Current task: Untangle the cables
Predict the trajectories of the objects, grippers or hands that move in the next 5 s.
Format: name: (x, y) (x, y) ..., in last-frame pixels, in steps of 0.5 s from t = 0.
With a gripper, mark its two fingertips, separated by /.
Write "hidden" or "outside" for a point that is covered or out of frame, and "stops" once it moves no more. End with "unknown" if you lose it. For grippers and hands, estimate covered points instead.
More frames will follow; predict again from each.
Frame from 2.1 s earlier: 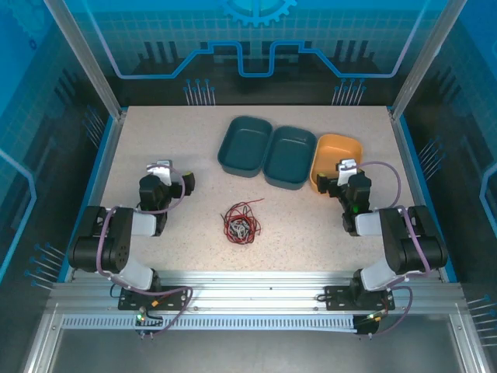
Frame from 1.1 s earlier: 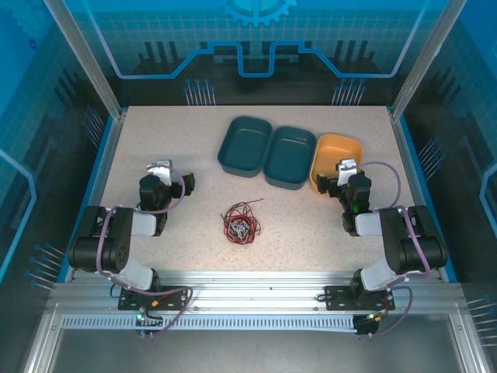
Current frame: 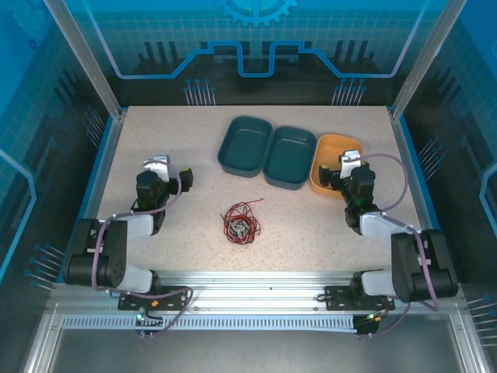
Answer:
tangled cable bundle: (241, 225) (241, 225) (241, 225) (241, 225) (241, 225) (241, 225) (241, 225) (242, 223) (249, 219) (259, 214) (261, 212)
red cable: (242, 217) (242, 217) (242, 217) (242, 217) (242, 217) (242, 217) (242, 218) (243, 217) (250, 212) (258, 208) (260, 206)
red cable: (241, 223) (241, 223) (241, 223) (241, 223) (241, 223) (241, 223) (241, 223) (242, 222) (249, 218) (258, 214) (260, 212)
robot's left gripper: (161, 169)/(187, 169) (151, 161)/(177, 157) (187, 174)/(210, 171) (204, 196)/(227, 194) (206, 207)/(230, 203) (217, 217)/(235, 213) (221, 218)/(234, 215) (225, 218)/(232, 216) (231, 211)/(235, 210) (233, 207)/(240, 206) (231, 201)/(246, 198)
robot's right gripper: (326, 165)/(354, 163) (323, 173)/(352, 172) (304, 187)/(334, 185) (277, 197)/(307, 191) (254, 212)/(280, 206) (246, 220)/(257, 217) (247, 221)/(250, 221) (249, 217)/(249, 217) (256, 207)/(256, 207) (268, 198)/(269, 198) (272, 192)/(272, 192)

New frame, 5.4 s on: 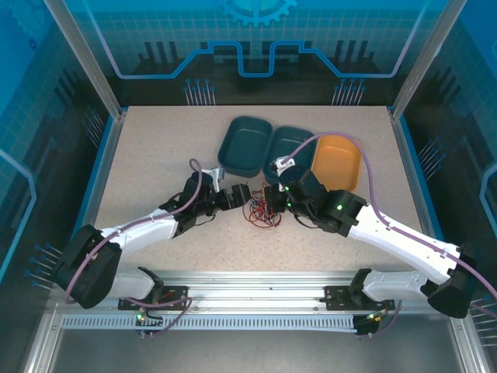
red cable: (262, 204) (262, 204) (262, 203) (260, 196) (252, 181) (268, 161) (317, 145) (346, 153) (343, 157) (338, 165) (334, 169)
robot's left gripper: (230, 197)/(249, 192) (236, 200)/(251, 194) (244, 202)/(252, 199) (245, 203)/(251, 201) (246, 204)/(250, 203) (243, 204)/(251, 200) (230, 196)/(251, 189) (224, 189)/(246, 186) stops
robot's right gripper: (267, 190)/(268, 190) (264, 192)/(265, 192) (263, 188)/(264, 188) (262, 177)/(262, 177) (269, 164)/(270, 164) (279, 159)/(280, 159) (334, 139)/(334, 139) (359, 139)/(360, 140) (357, 142)/(358, 142) (346, 153)/(347, 153) (337, 169)/(338, 169)

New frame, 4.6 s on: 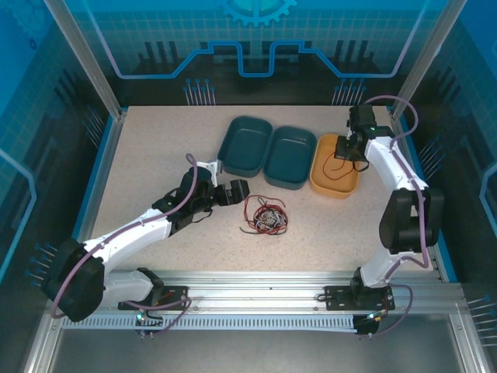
red cable: (337, 166) (333, 170) (332, 173) stops
robot's left gripper: (225, 189)/(247, 186) (225, 188)/(247, 185) (220, 189)/(241, 184) (220, 189)/(241, 184) (220, 189)/(241, 183) (220, 189)/(241, 183) (220, 189)/(241, 184) (220, 190)/(241, 185) (220, 190)/(241, 185) (214, 189)/(236, 182) (209, 191)/(230, 182)
robot's right gripper: (345, 154)/(345, 154) (334, 170)/(339, 170) (335, 158)/(348, 160) (330, 162)/(340, 163) (320, 163)/(328, 164) (326, 164)/(326, 164) (330, 171)/(330, 171) (329, 165)/(336, 166) (330, 156)/(341, 158) (283, 177)/(297, 174) (276, 192)/(287, 191)

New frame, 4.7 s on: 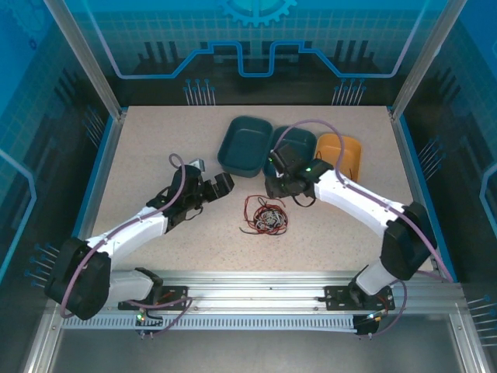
tangled cable bundle: (268, 218) (268, 218) (263, 220) (256, 221) (255, 221) (255, 221) (255, 221) (257, 219) (261, 215) (255, 216) (250, 218)
red cable: (265, 212) (265, 212) (260, 214) (254, 214) (253, 214) (253, 213) (253, 211) (254, 206) (257, 197) (251, 193) (249, 187)
robot's left gripper: (209, 190)/(230, 181) (213, 193)/(235, 186) (218, 199)/(240, 192) (216, 200)/(238, 193) (215, 201)/(238, 194) (214, 200)/(236, 192) (214, 200)/(236, 191) (215, 198)/(236, 190) (217, 197)/(238, 190) (225, 198)/(244, 194) (229, 201)/(247, 198)
robot's right gripper: (272, 188)/(285, 185) (283, 205)/(294, 204) (274, 218)/(282, 217) (263, 215)/(269, 214) (276, 201)/(282, 200) (270, 205)/(276, 203) (269, 201)/(270, 201) (265, 183)/(266, 183) (262, 170)/(263, 170) (257, 165)/(258, 165) (258, 151)/(259, 150)

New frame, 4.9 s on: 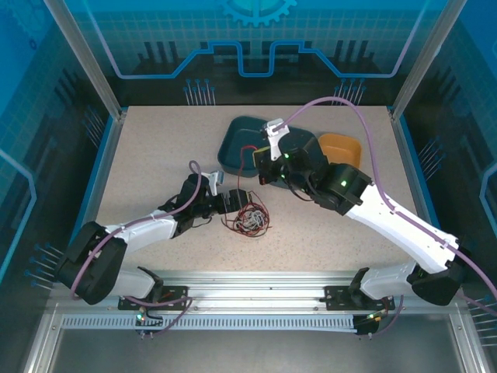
red cable: (247, 189) (257, 180) (268, 171) (276, 166) (283, 159) (287, 155) (286, 155) (297, 152) (314, 146) (315, 137) (337, 138)
robot's left gripper: (229, 201)/(247, 198) (228, 201)/(247, 197) (225, 202)/(244, 198) (223, 202)/(243, 198) (223, 201)/(243, 196) (225, 199)/(245, 196) (237, 202)/(260, 205) (231, 209)/(256, 212) (231, 209)/(256, 212) (233, 192)/(258, 195) (226, 188)/(251, 190)
robot's right gripper: (257, 154)/(258, 154) (269, 135)/(269, 135) (295, 128)/(296, 128) (314, 119)/(315, 118) (324, 112)/(325, 111) (329, 107)/(330, 107) (326, 108)/(327, 108) (337, 103)/(337, 103) (351, 96)/(352, 96) (359, 78)/(360, 77) (391, 70)/(391, 70)

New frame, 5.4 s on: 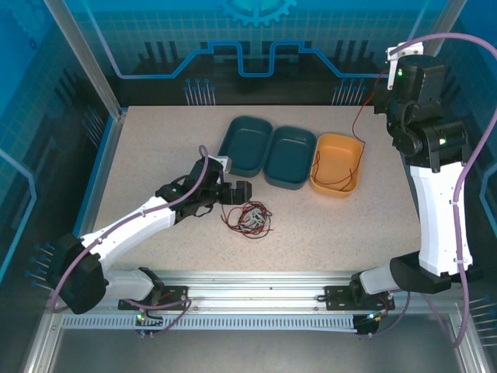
red cable: (356, 140) (349, 143) (343, 147) (338, 151) (335, 157) (334, 165) (332, 167) stops
robot's right gripper: (399, 81)/(399, 81) (397, 94)/(398, 94) (373, 99)/(373, 99) (356, 111)/(356, 111) (357, 139)/(358, 139) (357, 165)/(358, 165) (352, 172)/(352, 172) (340, 168)/(341, 168) (335, 173)/(336, 173) (336, 176)/(344, 176) (337, 162)/(348, 163)

